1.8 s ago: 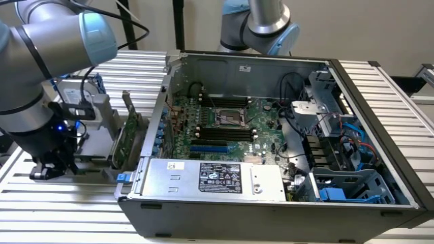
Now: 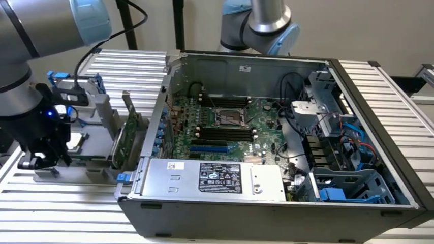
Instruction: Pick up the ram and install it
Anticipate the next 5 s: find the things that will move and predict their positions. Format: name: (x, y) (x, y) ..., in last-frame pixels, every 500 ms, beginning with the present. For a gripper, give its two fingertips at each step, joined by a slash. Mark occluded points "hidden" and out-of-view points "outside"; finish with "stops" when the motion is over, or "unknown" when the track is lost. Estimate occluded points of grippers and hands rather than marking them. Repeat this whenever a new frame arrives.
green RAM stick: (66, 164) (62, 157) (58, 150) (53, 143) (56, 136) (63, 128) (70, 121) (79, 117) (91, 115) (104, 114) (117, 113)
gripper: (64, 164)/(64, 164) (60, 157)/(60, 157) (56, 151)/(56, 151) (53, 144)/(53, 144) (55, 136)/(55, 136) (62, 129)/(62, 129) (71, 121)/(71, 121) (81, 115)/(81, 115) (94, 113)/(94, 113) (107, 112)/(107, 112) (121, 112)/(121, 112)

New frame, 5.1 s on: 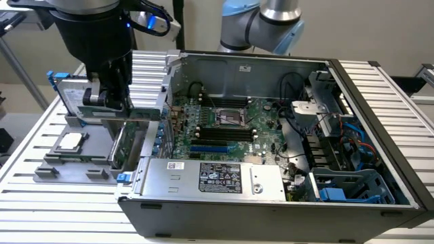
green RAM stick: (119, 113) (136, 113) (150, 114) (163, 114) (176, 114) (189, 114) (202, 115) (216, 113) (220, 108) (223, 103) (226, 99)
gripper: (123, 112)/(123, 112) (137, 112)/(137, 112) (151, 112)/(151, 112) (164, 113)/(164, 113) (178, 113)/(178, 113) (192, 113)/(192, 113) (205, 114)/(205, 114) (218, 113)/(218, 113) (223, 108)/(223, 108) (226, 103)/(226, 103) (228, 99)/(228, 99)

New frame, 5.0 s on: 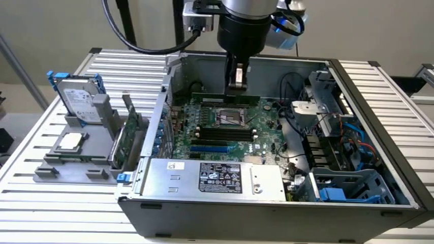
green RAM stick: (226, 99) (227, 98) (228, 98) (228, 98) (229, 99) (229, 99) (229, 101) (229, 103) (229, 106) (230, 109) (230, 112)
gripper: (228, 99)/(228, 99) (230, 97)/(230, 97) (231, 98)/(231, 98) (232, 99)/(232, 99) (232, 99)/(232, 99) (232, 99)/(232, 99) (231, 99)/(231, 99) (231, 103)/(231, 103) (231, 106)/(231, 106) (231, 109)/(231, 109) (232, 112)/(232, 112)

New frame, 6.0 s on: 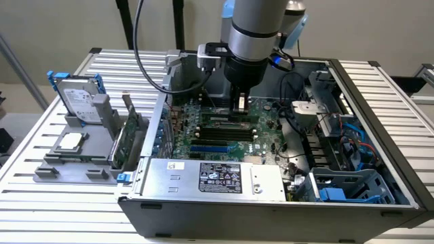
green RAM stick: (231, 118) (230, 121) (229, 124) (228, 127) (228, 129) stops
gripper: (232, 117)/(232, 117) (232, 120)/(232, 120) (232, 123)/(232, 123) (231, 126)/(231, 126) (230, 128)/(230, 128) stops

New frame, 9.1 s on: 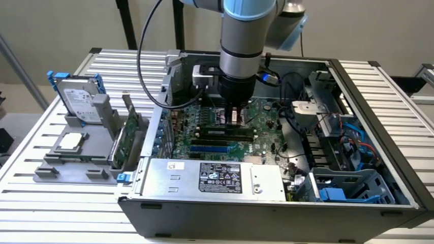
gripper: (228, 132)/(228, 132) (228, 132)/(228, 132) (229, 132)/(229, 132) (229, 133)/(229, 133) (229, 133)/(229, 133) (228, 133)/(228, 133) (228, 133)/(228, 133) (228, 134)/(228, 134) (228, 128)/(228, 137) (228, 117)/(229, 143) (229, 113)/(230, 138)

